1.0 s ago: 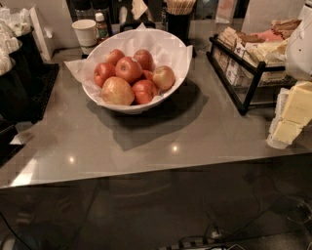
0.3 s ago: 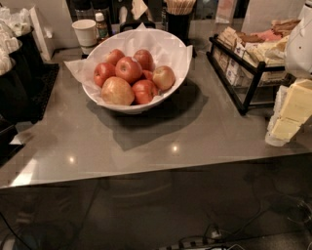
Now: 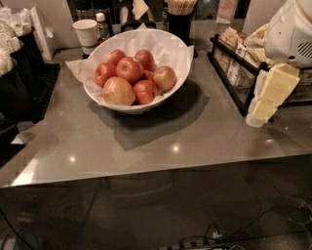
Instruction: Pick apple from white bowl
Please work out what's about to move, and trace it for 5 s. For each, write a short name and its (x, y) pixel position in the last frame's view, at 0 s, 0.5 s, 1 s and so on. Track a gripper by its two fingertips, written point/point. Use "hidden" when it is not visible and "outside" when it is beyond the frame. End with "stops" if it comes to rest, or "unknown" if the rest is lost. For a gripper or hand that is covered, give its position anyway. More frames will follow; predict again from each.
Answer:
robot gripper with padded fingers: (253, 124)/(245, 43) (217, 95)/(207, 32) (199, 85)/(189, 30) (190, 85)/(181, 33) (181, 83)/(177, 41) (175, 83)/(173, 49) (169, 86)/(165, 55) (164, 88)/(161, 58) (163, 89)/(160, 61) (161, 90)/(158, 65) (160, 88)/(156, 68)

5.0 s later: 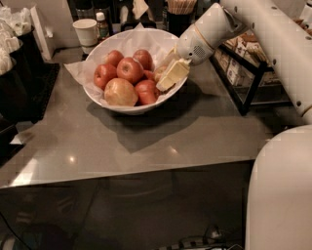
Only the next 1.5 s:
red-yellow apple: (165, 78) (165, 78) (165, 78) (170, 65)
robot gripper with padded fingers: (160, 88)/(156, 68) (160, 88)/(156, 69) (160, 87)/(156, 69) (166, 77)/(161, 53)

